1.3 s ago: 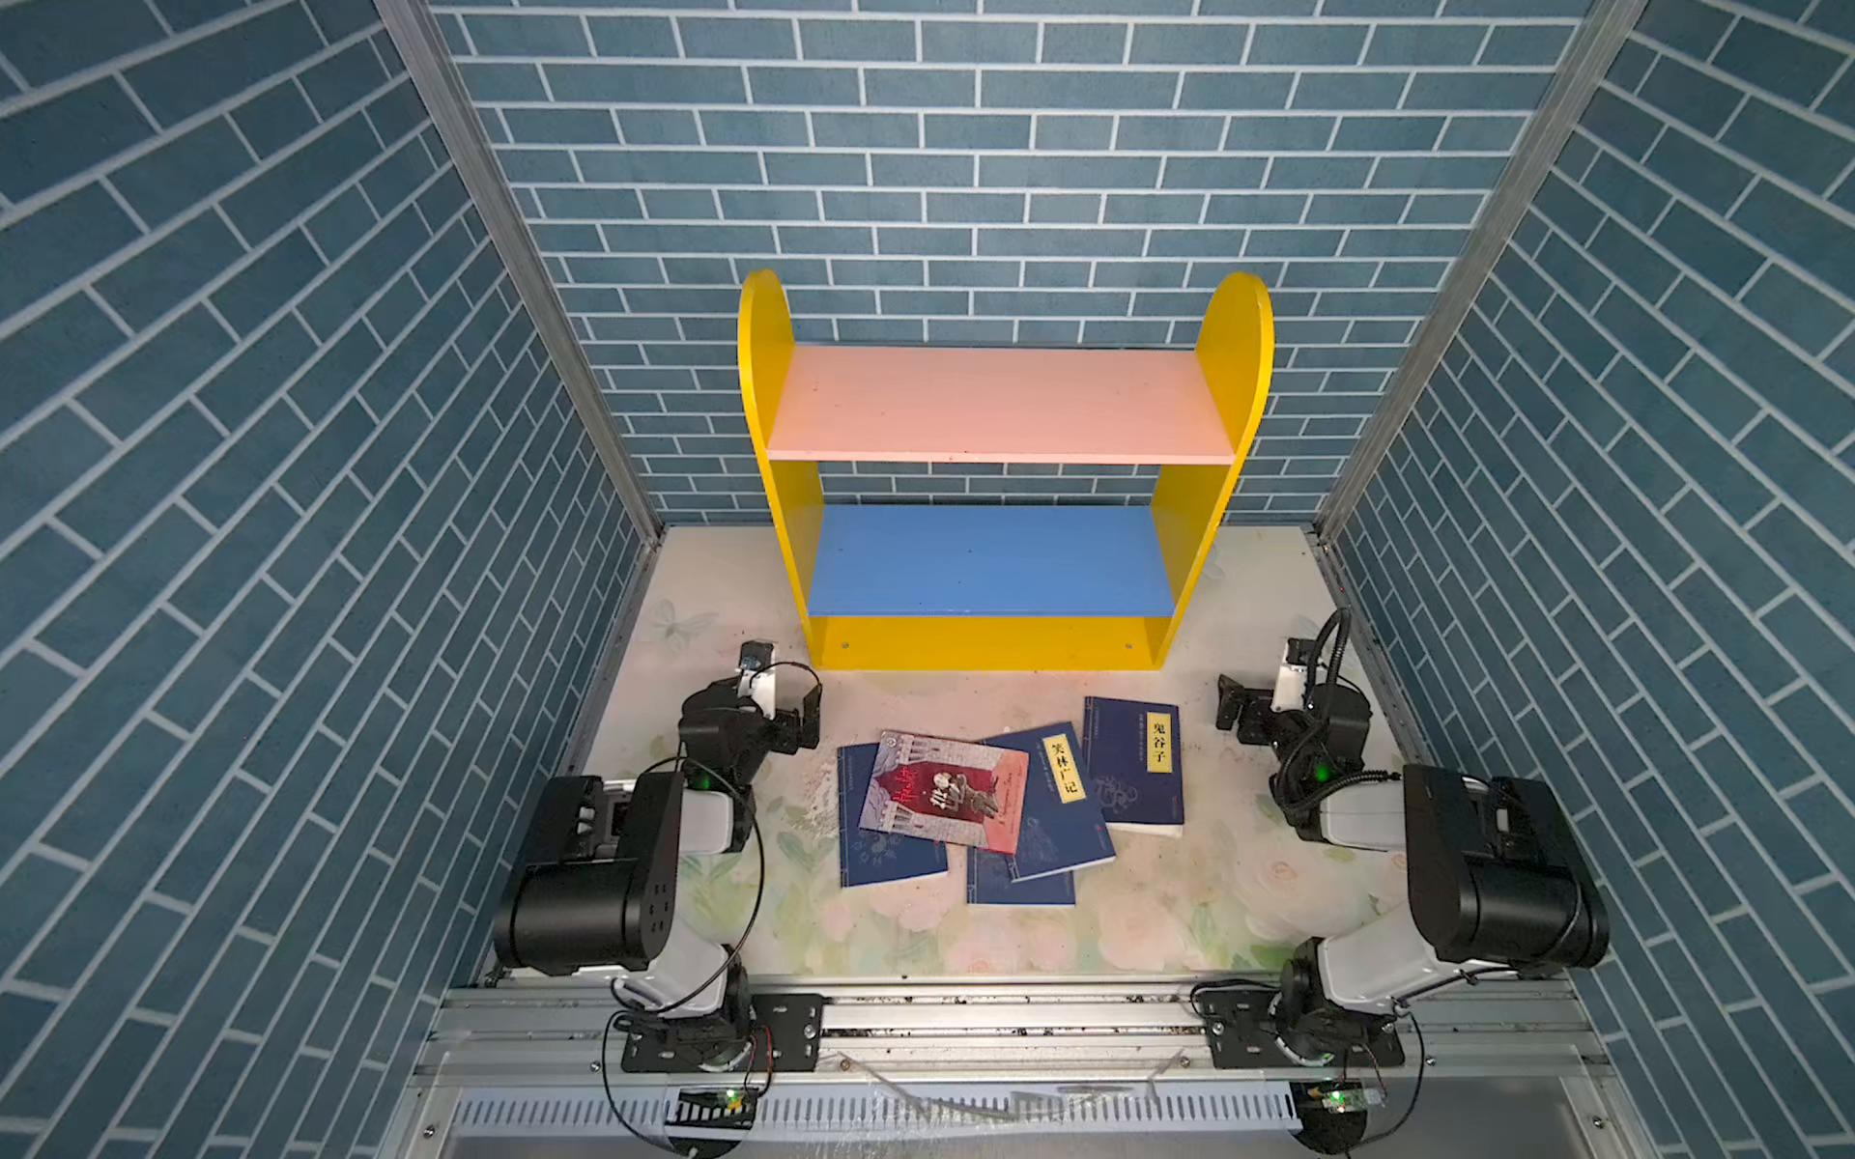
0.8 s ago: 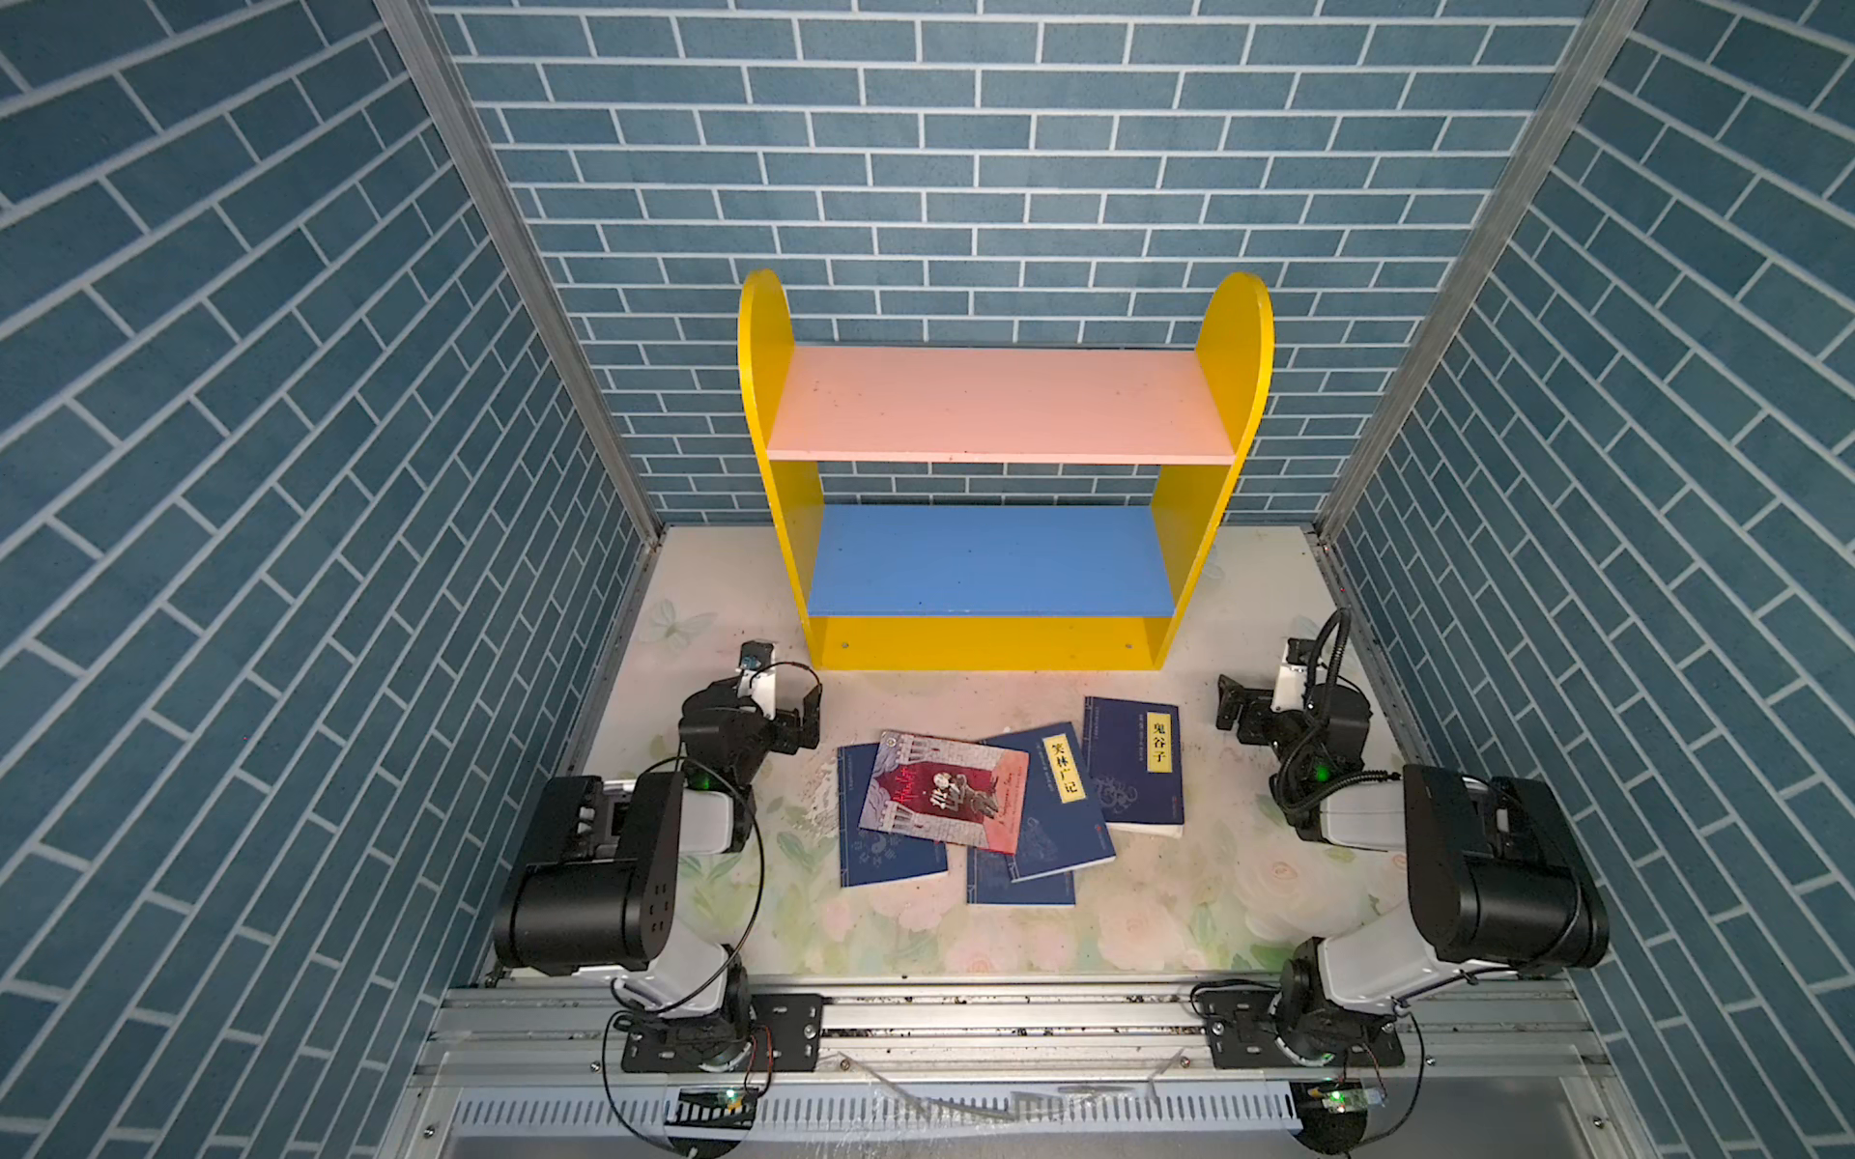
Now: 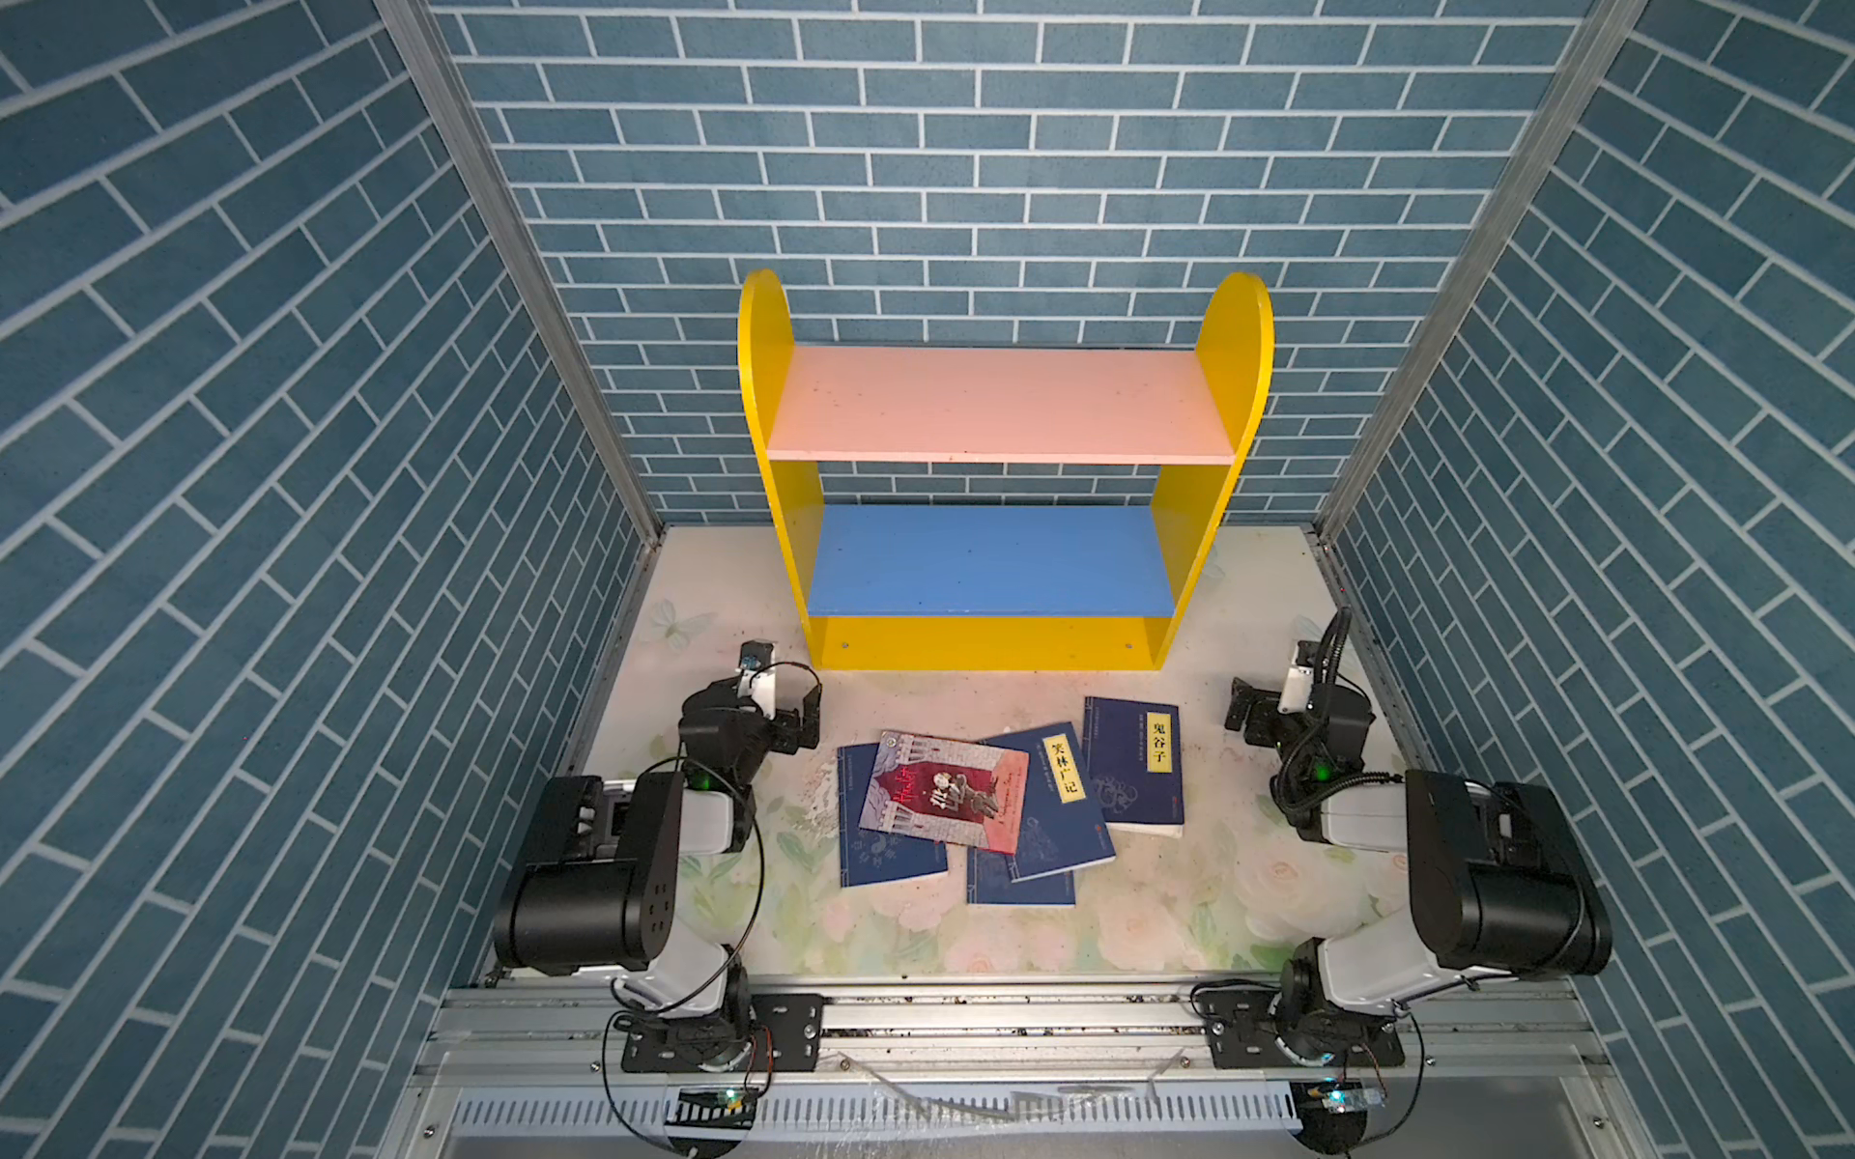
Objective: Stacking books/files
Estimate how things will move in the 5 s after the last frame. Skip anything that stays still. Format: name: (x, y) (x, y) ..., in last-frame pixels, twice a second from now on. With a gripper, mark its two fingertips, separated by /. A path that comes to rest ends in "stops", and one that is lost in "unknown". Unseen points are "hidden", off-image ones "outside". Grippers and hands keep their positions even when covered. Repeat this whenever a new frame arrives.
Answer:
red and pink illustrated book: (945, 788) (945, 789) (945, 790) (945, 791) (945, 791) (945, 791) (954, 790) (977, 788) (980, 782) (983, 785) (985, 767)
robot's left gripper: (756, 677)/(821, 689) (748, 645)/(817, 661) (774, 680)/(839, 702) (851, 770)/(904, 753) (853, 778)/(913, 761) (861, 789)/(921, 773) (878, 805)/(936, 788) (903, 805)/(956, 785) stops
robot's right gripper: (1238, 683)/(1306, 692) (1313, 634)/(1390, 667) (1189, 717)/(1252, 749) (1054, 773)/(1111, 793) (1009, 788)/(1059, 809) (1005, 789)/(1055, 811) (1003, 791)/(1054, 813) (1005, 791)/(1056, 813) (1011, 786)/(1047, 810) (1020, 802)/(1040, 818) (1031, 815)/(1033, 816)

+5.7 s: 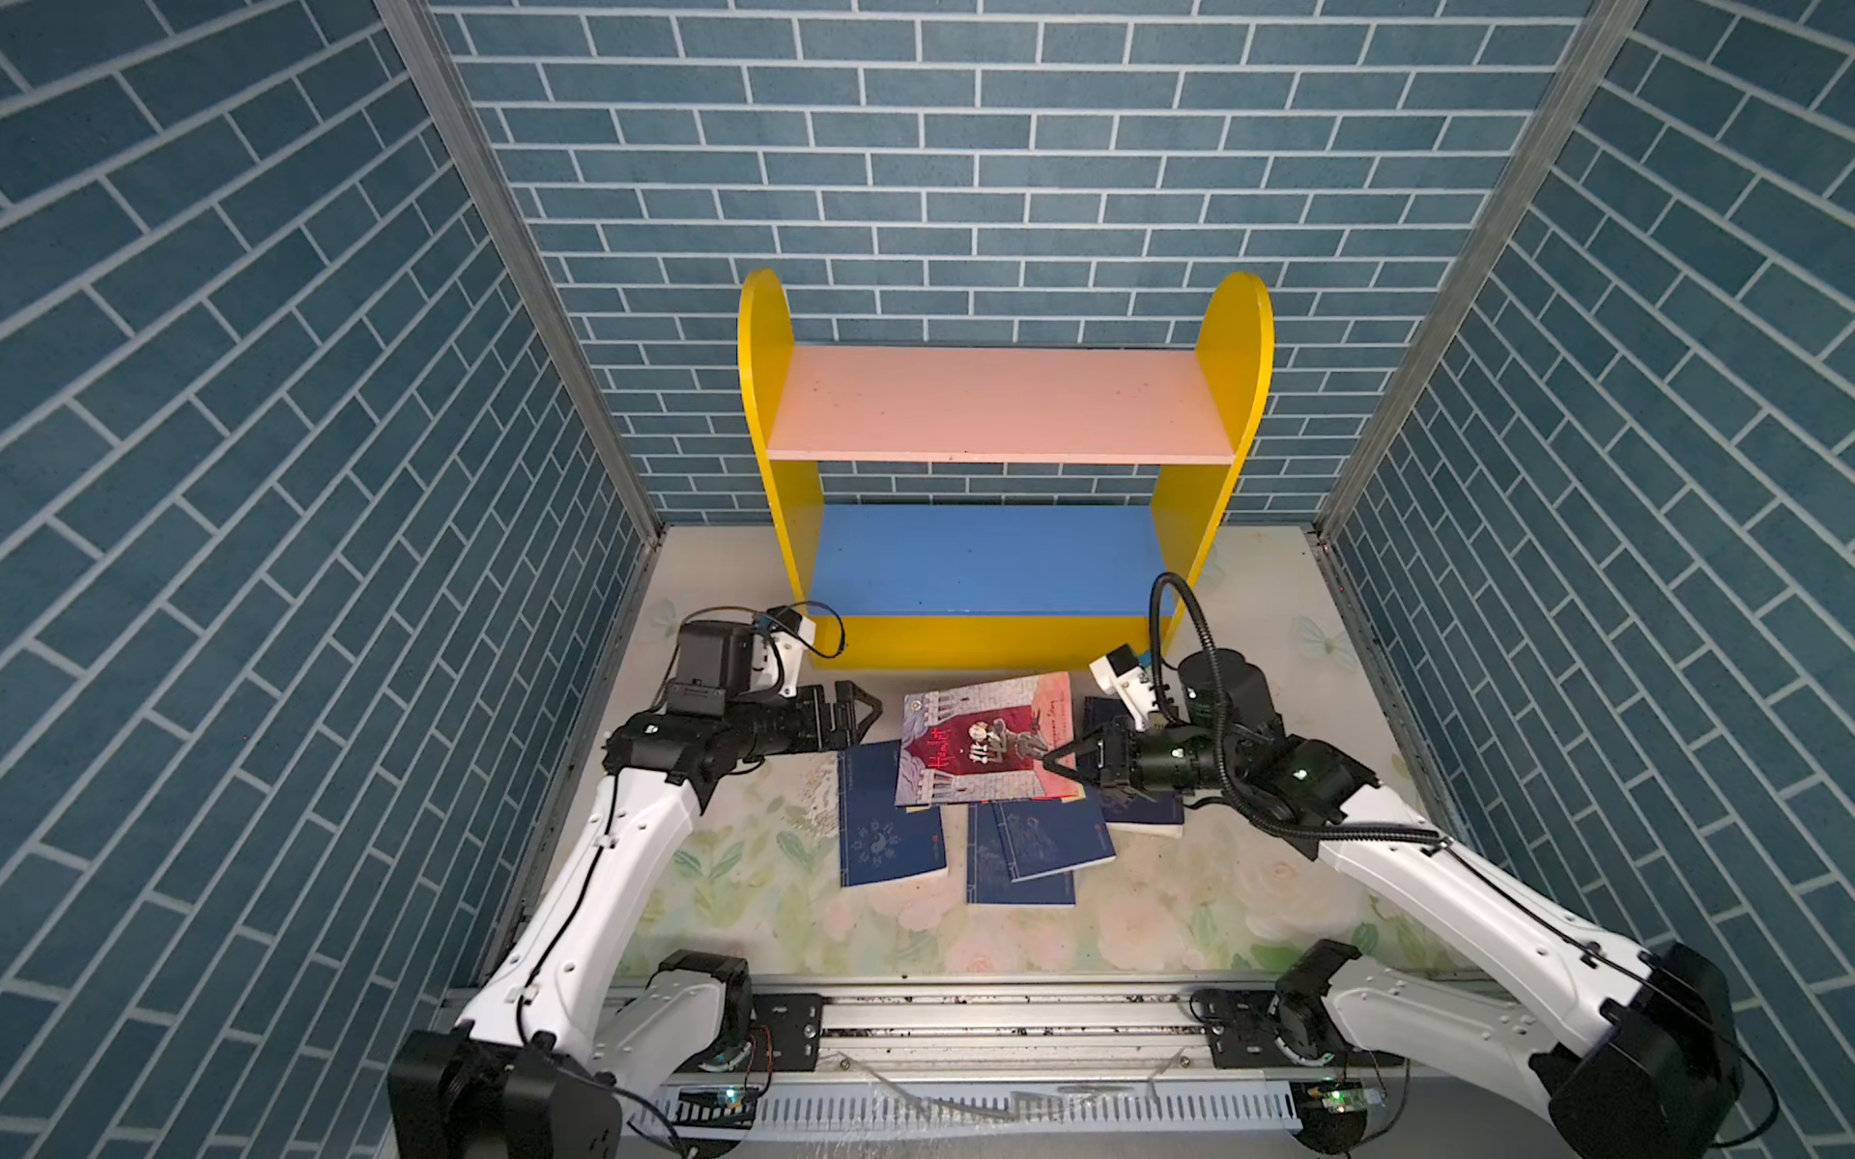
red and pink illustrated book: (988, 742) (963, 611) (937, 481) (921, 399) (916, 388) (920, 373) (932, 374) (921, 382) (890, 386) (876, 389) (874, 391)
robot's left gripper: (821, 717)/(882, 710) (750, 659)/(815, 641) (748, 640)/(806, 614) (780, 553)/(818, 527) (853, 481)/(881, 440) (848, 468)/(874, 425) (841, 473)/(867, 427) (852, 462)/(870, 413) (860, 446)/(868, 400) stops
robot's right gripper: (1046, 764)/(1048, 765) (1029, 626)/(1030, 626) (1011, 445)/(1012, 446) (986, 425)/(987, 426) (983, 424)/(984, 425) (982, 401)/(983, 402) (996, 405)/(997, 407) (982, 413)/(983, 415) (950, 415)/(950, 417) (939, 419)/(940, 421) (934, 419)/(935, 420)

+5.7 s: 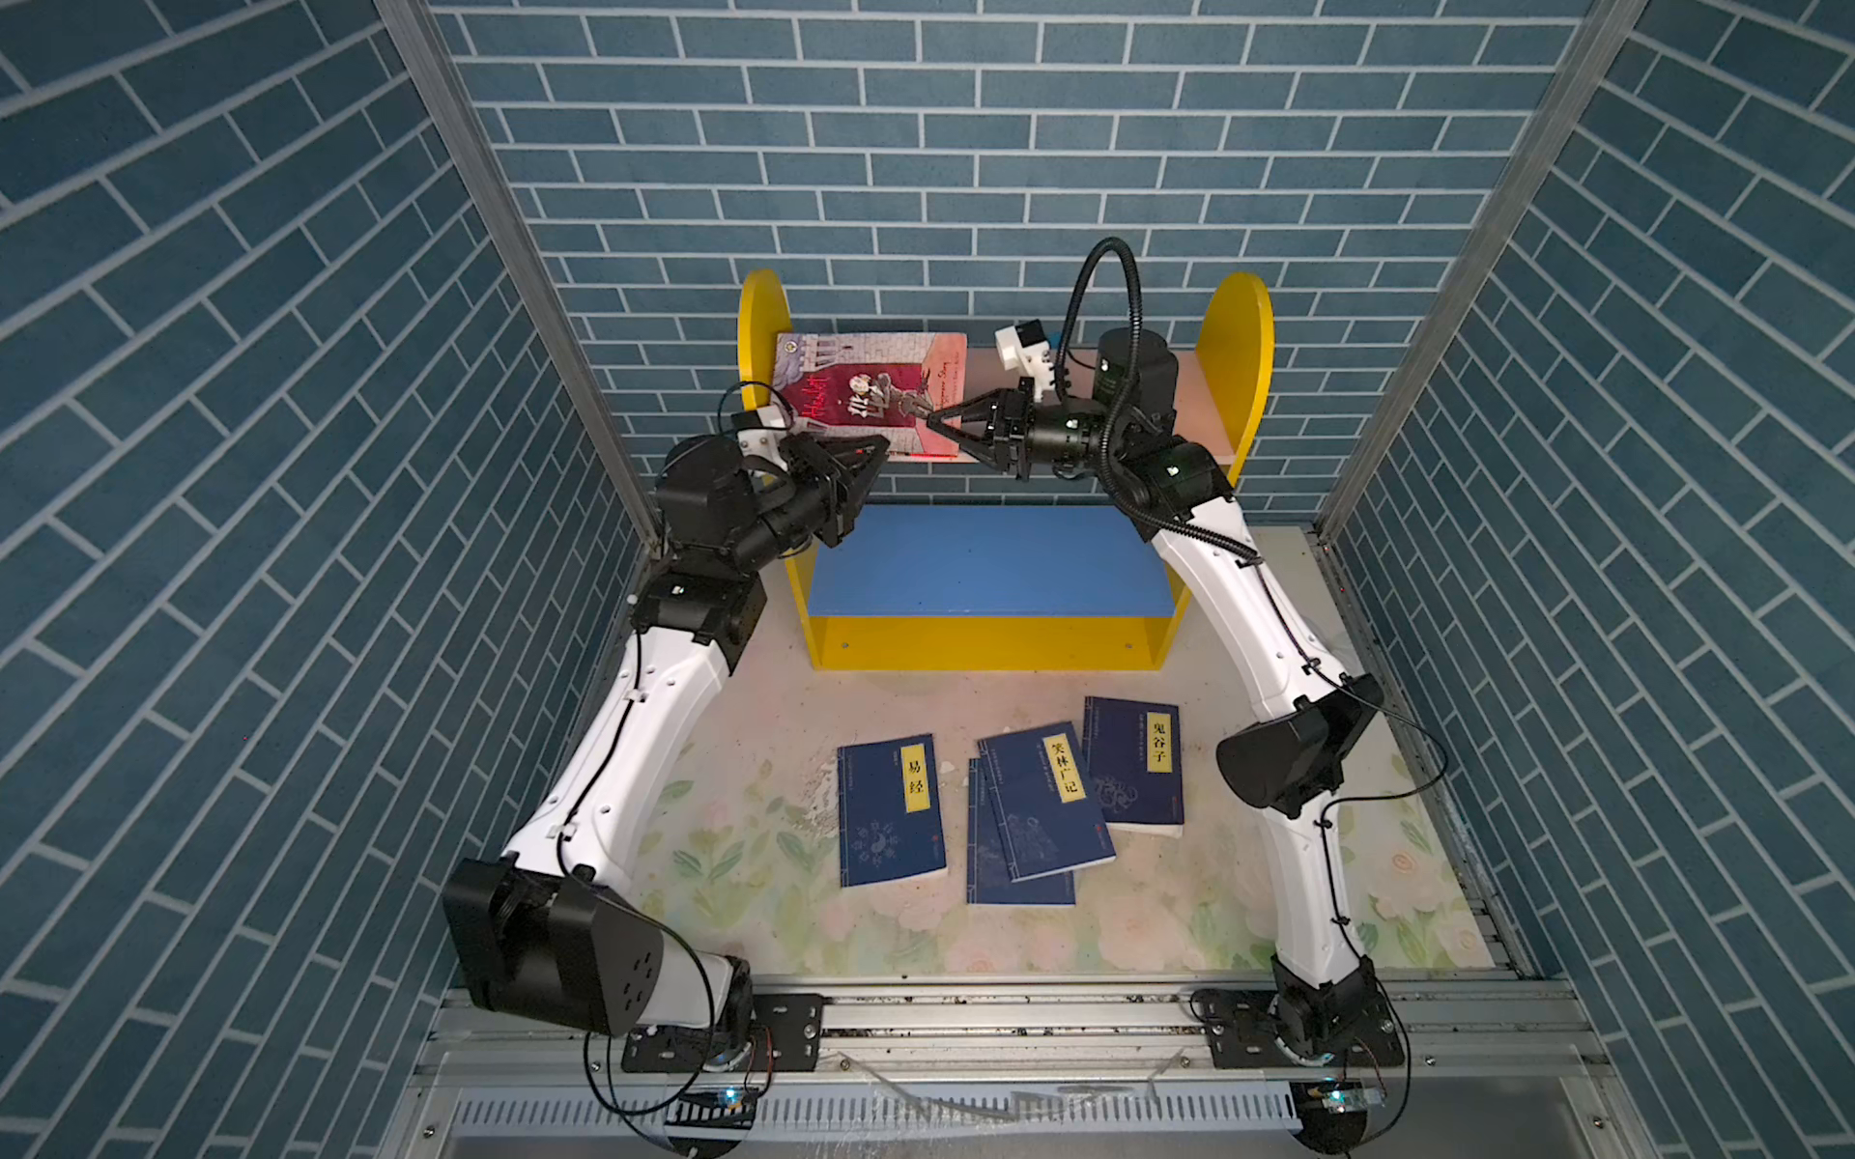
robot's left gripper: (886, 447)/(886, 440) (889, 436)/(889, 432) (896, 420)/(896, 416) (897, 422)/(897, 418) (897, 424)/(897, 420) (897, 428)/(897, 419) (904, 462)/(906, 424) (904, 474)/(908, 406) (891, 493)/(896, 421) (866, 520)/(872, 444) (864, 517)/(866, 440)
robot's right gripper: (926, 424)/(926, 426) (927, 417)/(933, 433) (983, 408)/(995, 430) (994, 405)/(1009, 427) (987, 411)/(1001, 432) (990, 402)/(1004, 423) (992, 401)/(1007, 422) (992, 405)/(1008, 424) (1014, 400)/(1031, 410) (976, 452)/(987, 455) (934, 495)/(945, 498)

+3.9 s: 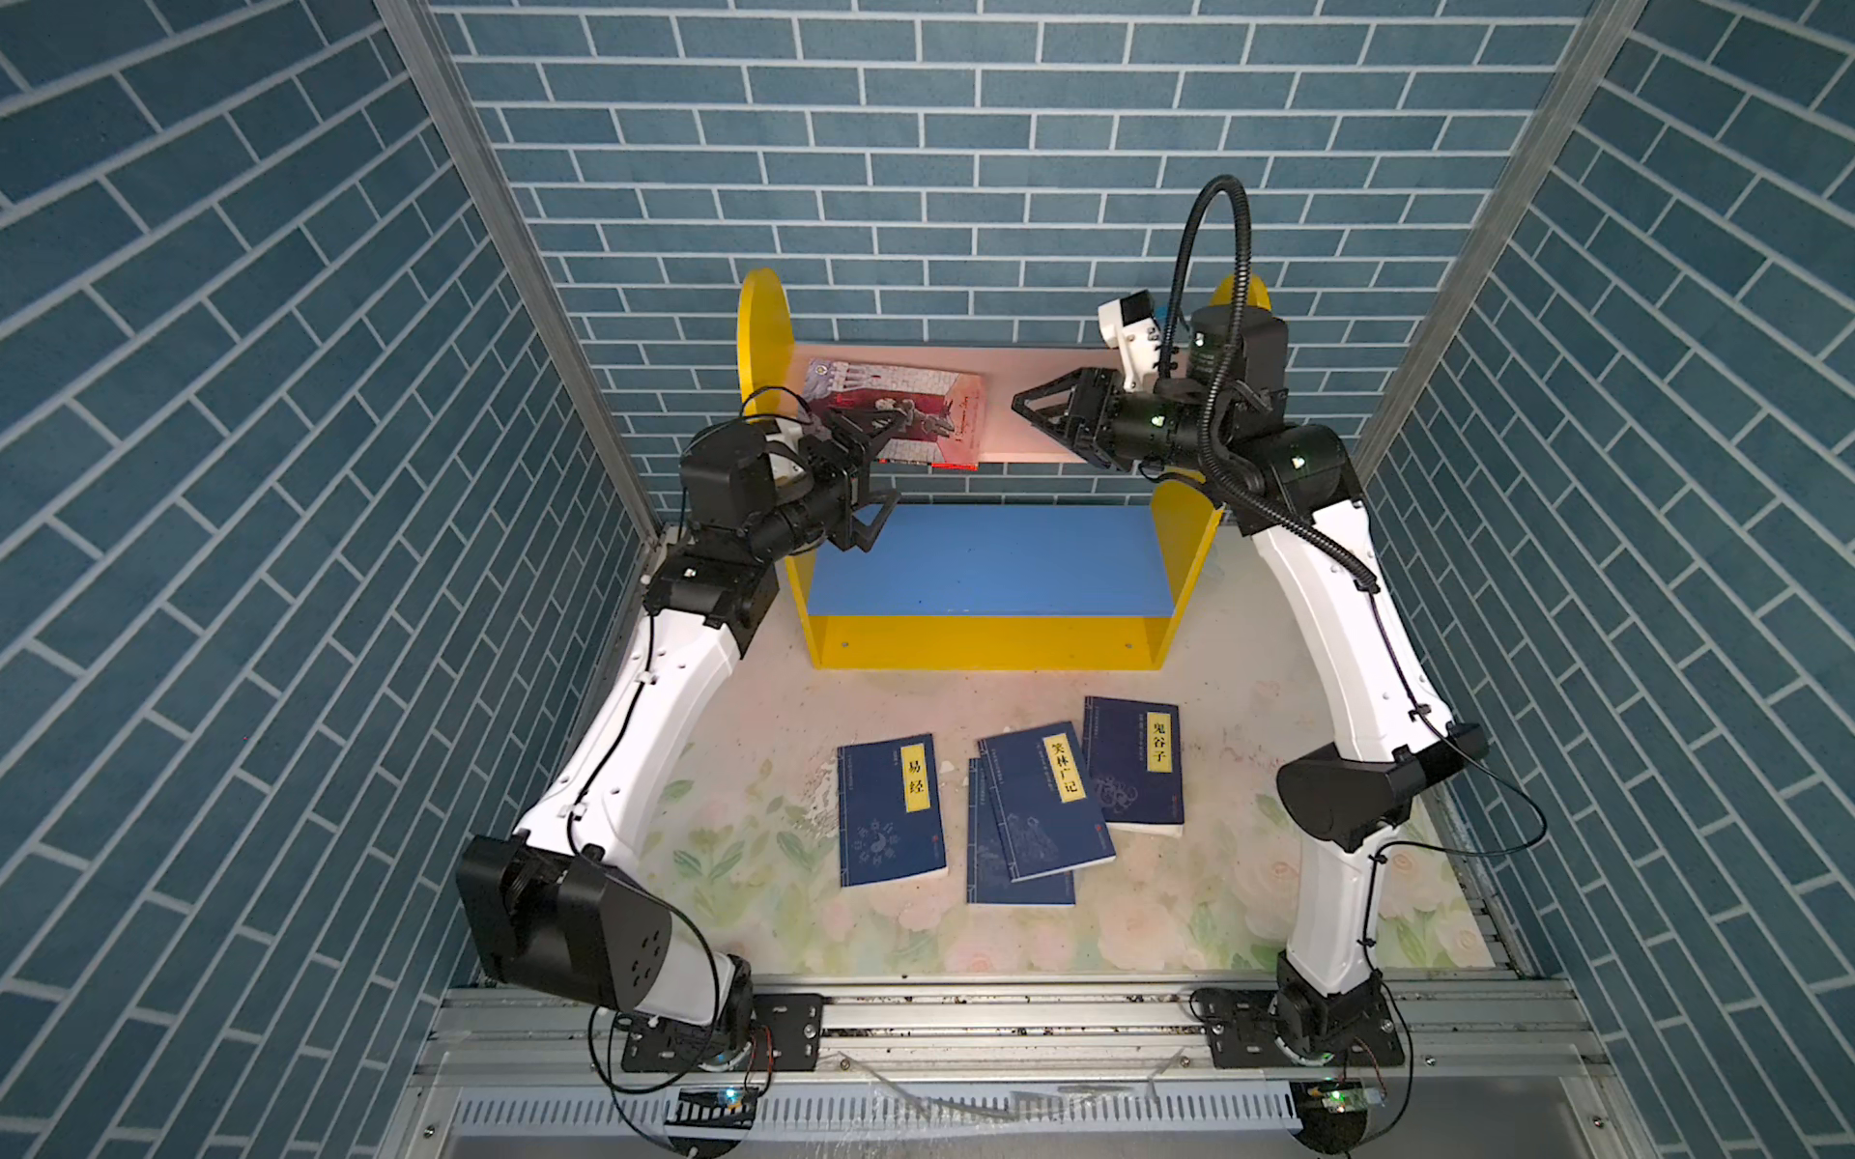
robot's left gripper: (896, 489)/(900, 417) (874, 508)/(880, 434) (864, 517)/(867, 440) (850, 518)/(850, 439) (817, 506)/(813, 424) (743, 450)/(729, 369) (699, 421)/(733, 369) (697, 432)/(743, 392) (715, 421)/(767, 393) (730, 395)/(796, 387) (734, 394)/(802, 387)
robot's right gripper: (1012, 404)/(1030, 418) (989, 434)/(1002, 439) (934, 497)/(946, 500) (939, 481)/(950, 484) (947, 466)/(958, 468) (944, 468)/(956, 471) (996, 428)/(1018, 434) (981, 417)/(1003, 424) (965, 405)/(984, 415) (946, 403)/(962, 416) (932, 392)/(946, 407)

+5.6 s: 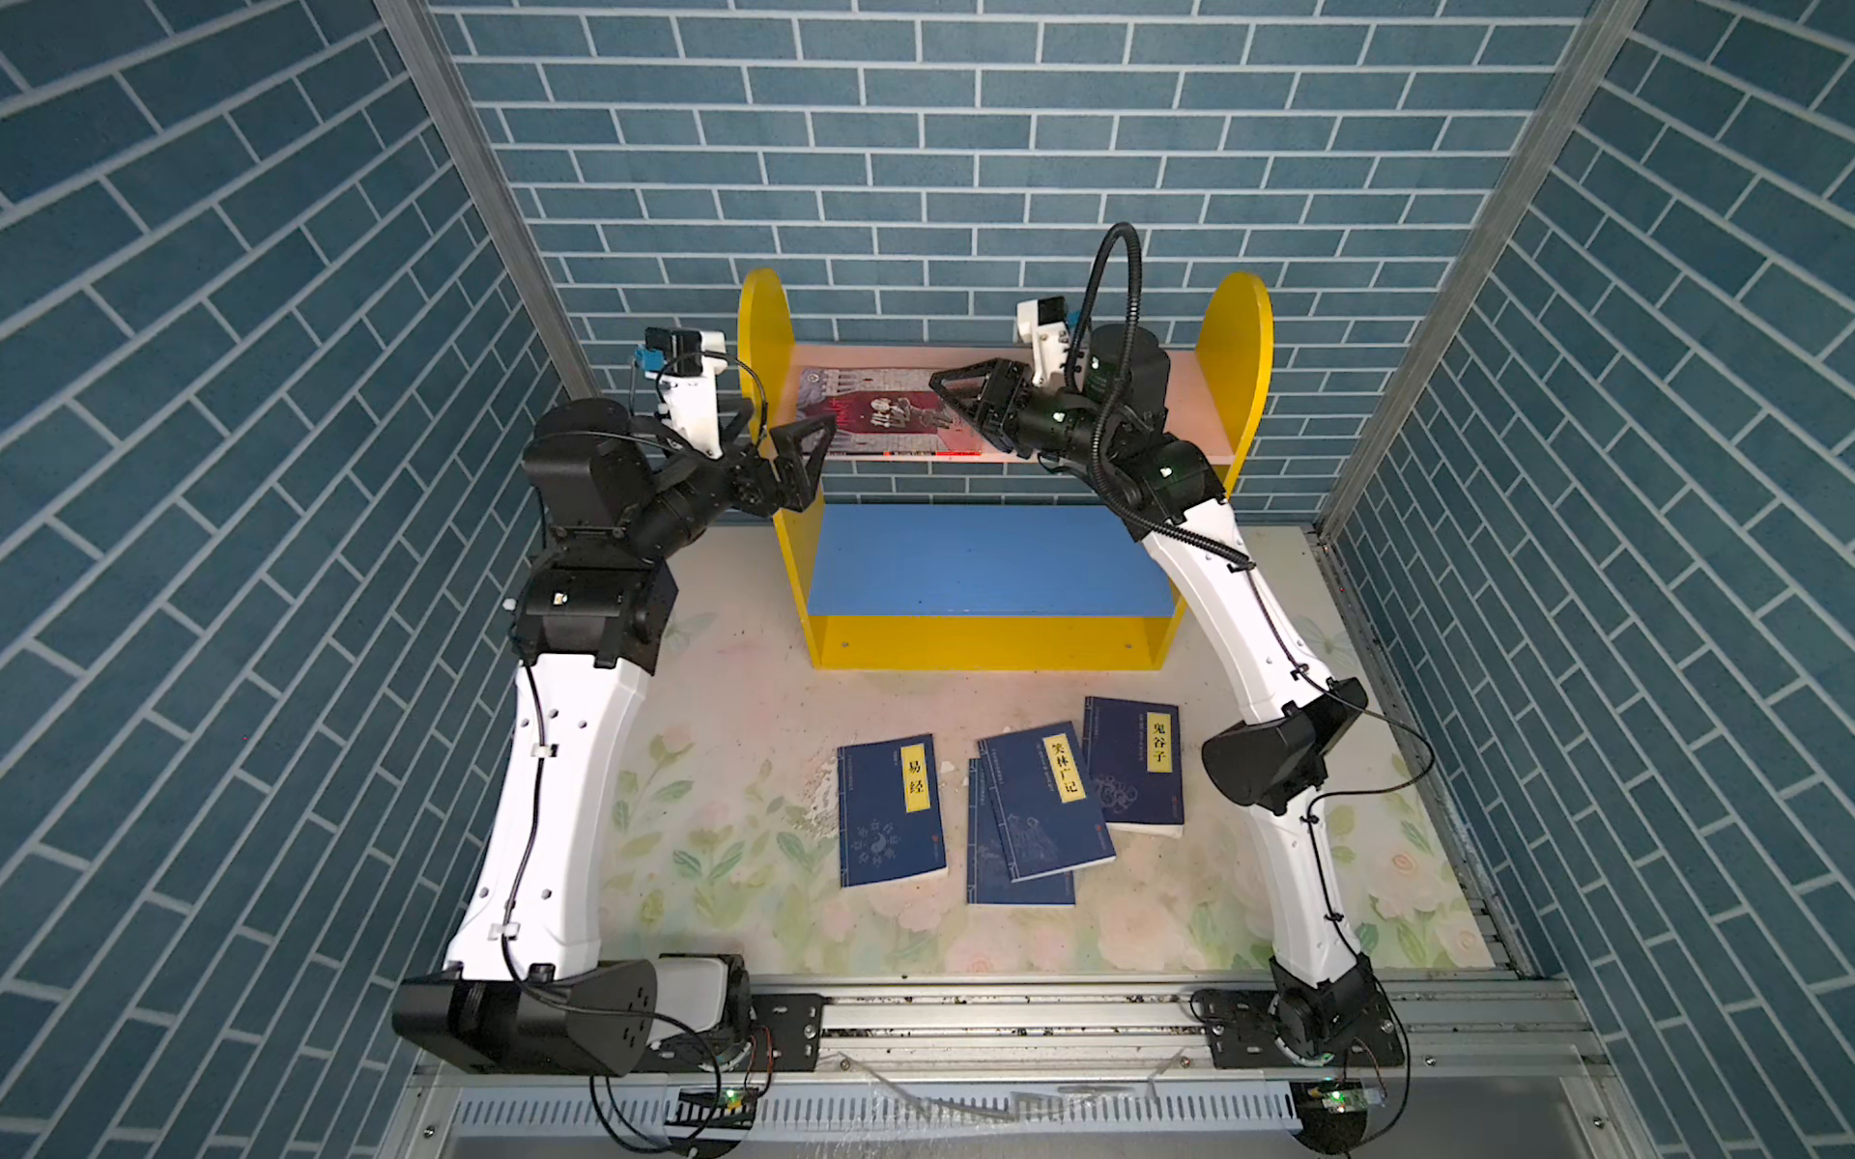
robot's left gripper: (754, 403)/(831, 420) (743, 416)/(829, 442) (846, 449)/(892, 536) (886, 442)/(891, 503) (884, 421)/(884, 468) stops
robot's right gripper: (933, 378)/(947, 393) (1006, 418)/(1027, 432) (1046, 488)/(1069, 500) (1115, 545)/(1140, 554) (1129, 574)/(1156, 579) stops

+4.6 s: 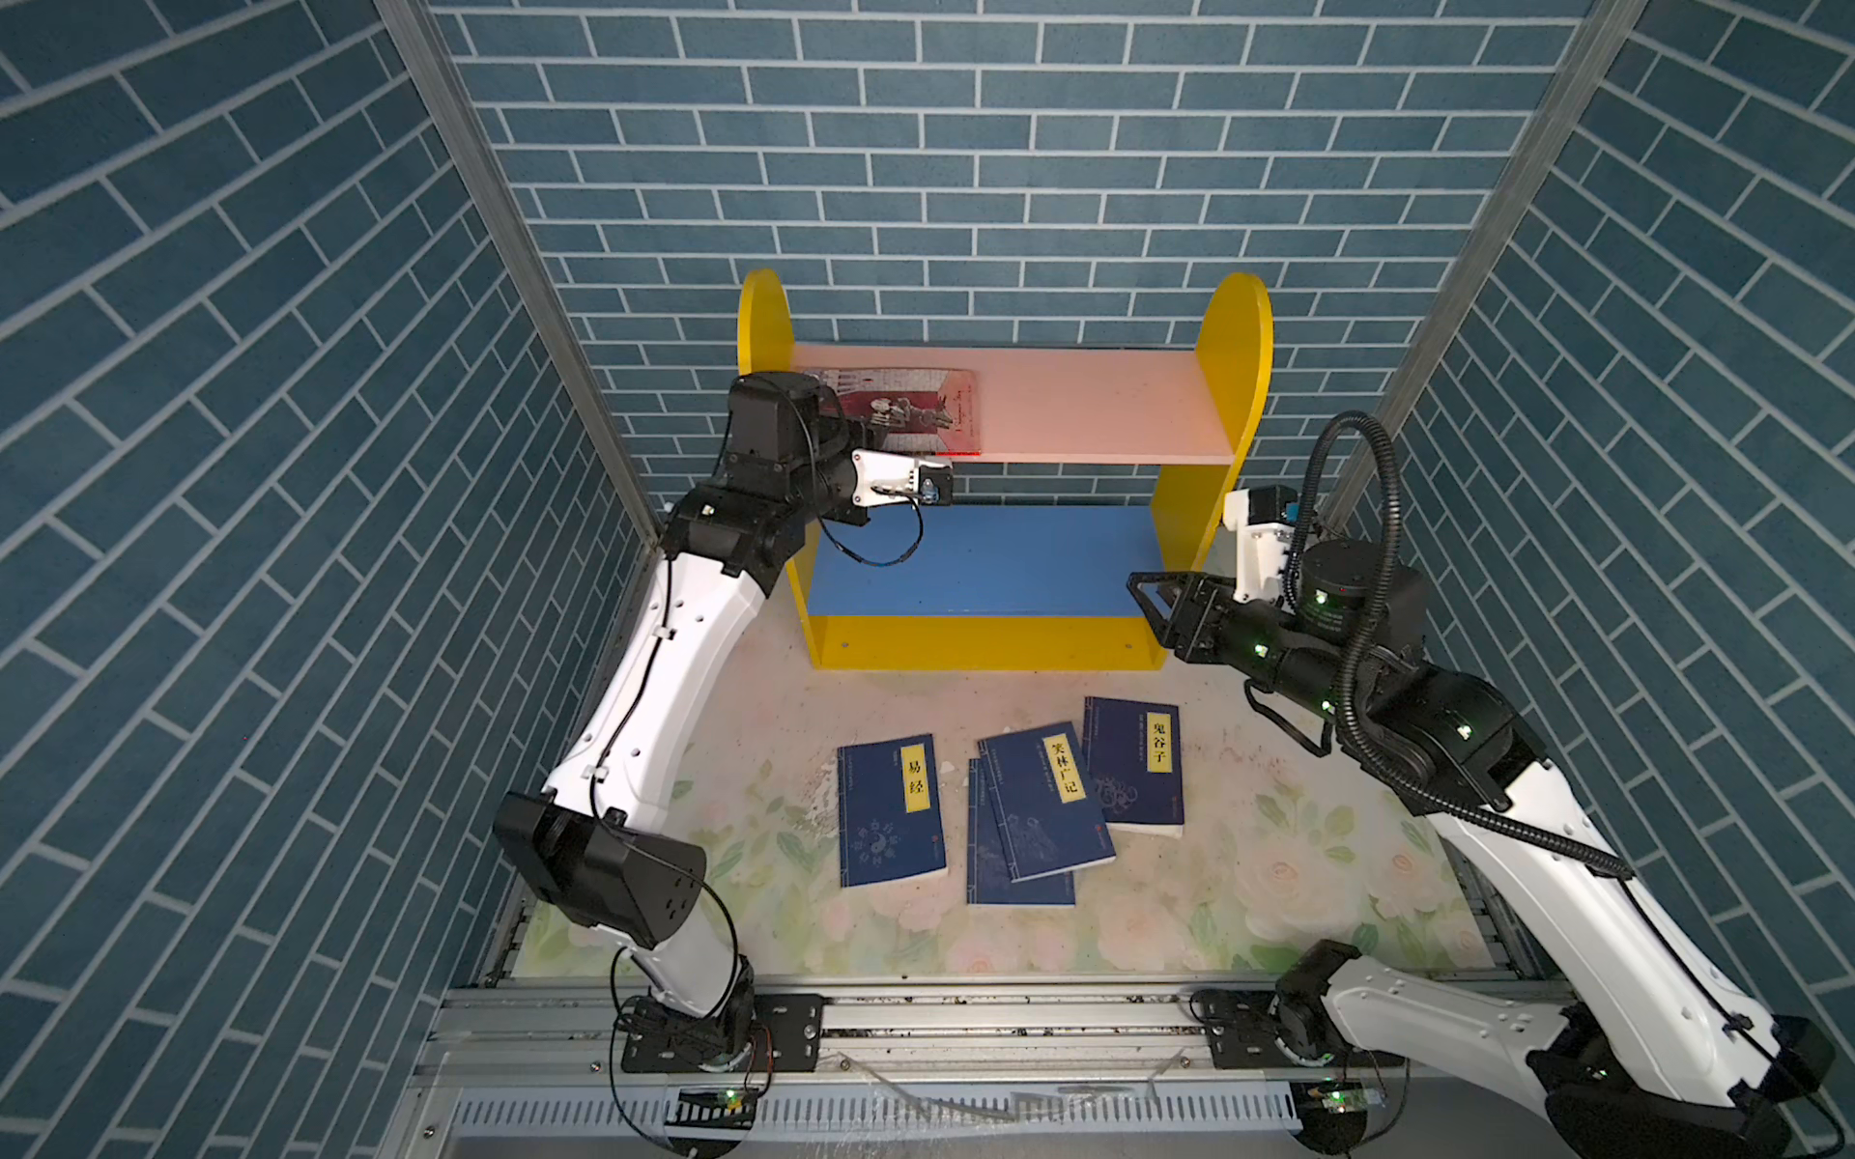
robot's right gripper: (1134, 577)/(1161, 582) (1134, 577)/(1162, 581) (1138, 578)/(1165, 582) (1140, 578)/(1167, 582) (1143, 577)/(1170, 581) (1145, 576)/(1172, 580) (1140, 572)/(1167, 575) (1077, 475)/(1105, 478) (1053, 472)/(1078, 475) stops

